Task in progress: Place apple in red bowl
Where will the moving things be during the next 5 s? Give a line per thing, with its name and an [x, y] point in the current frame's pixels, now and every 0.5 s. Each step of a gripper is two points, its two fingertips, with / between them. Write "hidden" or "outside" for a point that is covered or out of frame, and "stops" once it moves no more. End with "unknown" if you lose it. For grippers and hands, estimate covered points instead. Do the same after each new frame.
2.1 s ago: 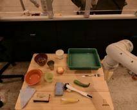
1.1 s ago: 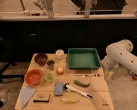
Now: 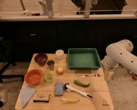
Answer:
robot's right gripper: [105, 79]/[101, 64] [105, 79]/[101, 64] [103, 80]/[98, 64] [99, 81]/[93, 65] [92, 80]/[87, 65] [90, 81]/[85, 66] [89, 81]/[84, 66] [79, 81]/[74, 66] [71, 81]/[67, 66] [65, 81]/[62, 68] [65, 81]/[62, 68]

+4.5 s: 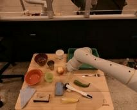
red-yellow apple: [60, 70] [60, 70] [60, 70] [60, 70] [60, 70] [60, 70] [60, 70] [60, 70] [60, 70] [59, 70] [55, 69]
robot's right gripper: [65, 81]/[62, 68] [65, 81]/[62, 68] [63, 80]/[60, 67] [60, 78]/[57, 64] [59, 76]/[57, 63] [59, 76]/[56, 64] [60, 76]/[58, 64] [60, 74]/[59, 65] [60, 71]/[60, 69] [58, 70]/[58, 69] [56, 68]/[56, 67]

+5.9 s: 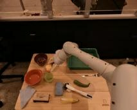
red-yellow apple: [49, 68] [44, 70] [42, 71] [41, 71] [34, 71] [34, 73] [34, 75] [34, 75] [32, 76] [30, 77] [33, 79]
robot's right gripper: [49, 67]/[48, 67] [42, 70]/[42, 70] [42, 70]/[42, 70] [41, 71]/[40, 70] [34, 71]/[33, 70] [33, 73]/[33, 72] [34, 75]/[33, 73] [35, 78]/[32, 69] [36, 80]/[31, 67] stops

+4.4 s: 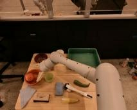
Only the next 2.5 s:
red-yellow apple: [30, 77] [33, 78] stops

